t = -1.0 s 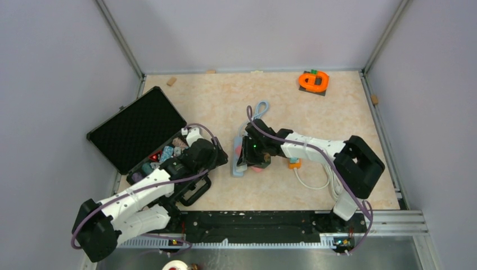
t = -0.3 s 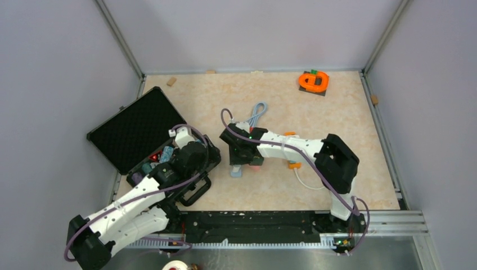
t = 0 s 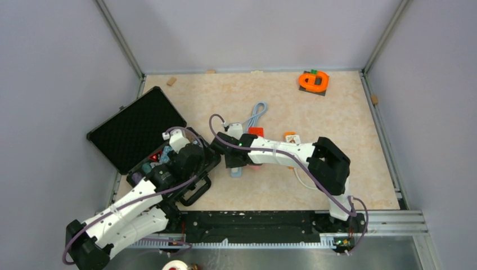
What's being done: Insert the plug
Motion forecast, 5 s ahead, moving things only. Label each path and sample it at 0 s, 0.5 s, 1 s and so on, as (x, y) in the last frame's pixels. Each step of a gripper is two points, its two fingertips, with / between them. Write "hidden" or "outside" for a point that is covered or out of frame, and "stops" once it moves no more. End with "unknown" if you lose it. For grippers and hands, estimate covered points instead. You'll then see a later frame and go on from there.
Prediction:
robot's left gripper: (193, 159)/(212, 150) (178, 161)/(197, 150) (177, 160)/(196, 148) (177, 160)/(195, 148) (176, 160)/(195, 148) (177, 159)/(197, 149) (187, 154)/(207, 147) (211, 151)/(230, 153) (207, 127)/(224, 124) (178, 118)/(198, 117) (168, 132)/(189, 131)
robot's right gripper: (232, 164)/(237, 163) (232, 165)/(238, 164) (233, 166)/(238, 165) (233, 167)/(238, 166) (232, 167)/(238, 166) (228, 189)/(248, 178) (228, 171)/(247, 166) (249, 153)/(264, 154) (279, 124)/(295, 130) (313, 132)/(333, 137) (320, 132)/(341, 136)

